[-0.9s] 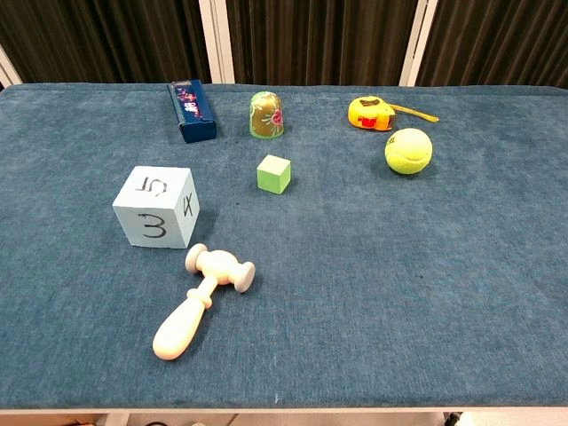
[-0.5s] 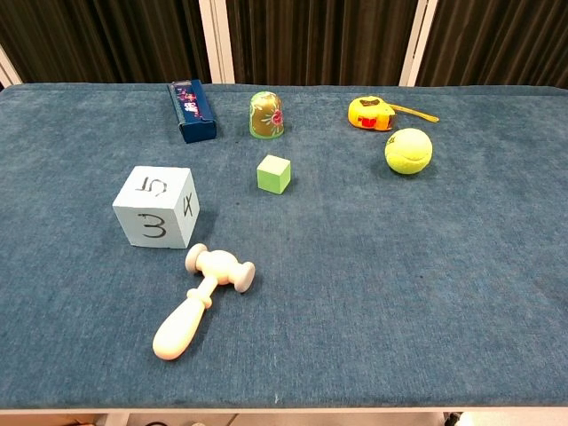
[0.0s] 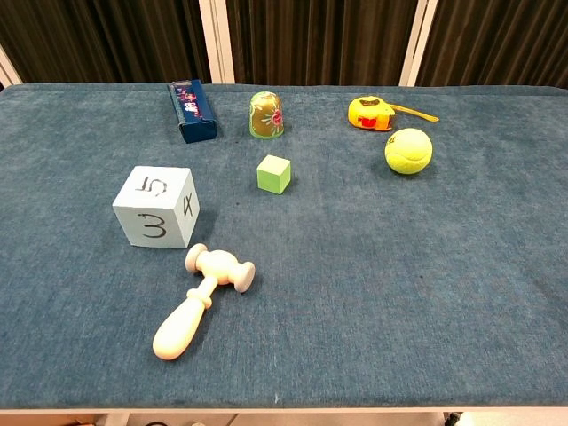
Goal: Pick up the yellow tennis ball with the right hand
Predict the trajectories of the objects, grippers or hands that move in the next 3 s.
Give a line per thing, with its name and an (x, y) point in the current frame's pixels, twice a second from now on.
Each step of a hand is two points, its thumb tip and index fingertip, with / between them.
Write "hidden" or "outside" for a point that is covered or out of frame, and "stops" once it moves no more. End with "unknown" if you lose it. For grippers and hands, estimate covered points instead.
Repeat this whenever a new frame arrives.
yellow tennis ball: (408, 151) (408, 151) (408, 151) (408, 151) (407, 149) (400, 111) (391, 55)
right robot hand: outside (559, 150)/(533, 44) (474, 154)/(451, 73) (432, 172)/(411, 106) (414, 172)/(399, 119) (395, 138)/(391, 84) (383, 86)/(390, 21)

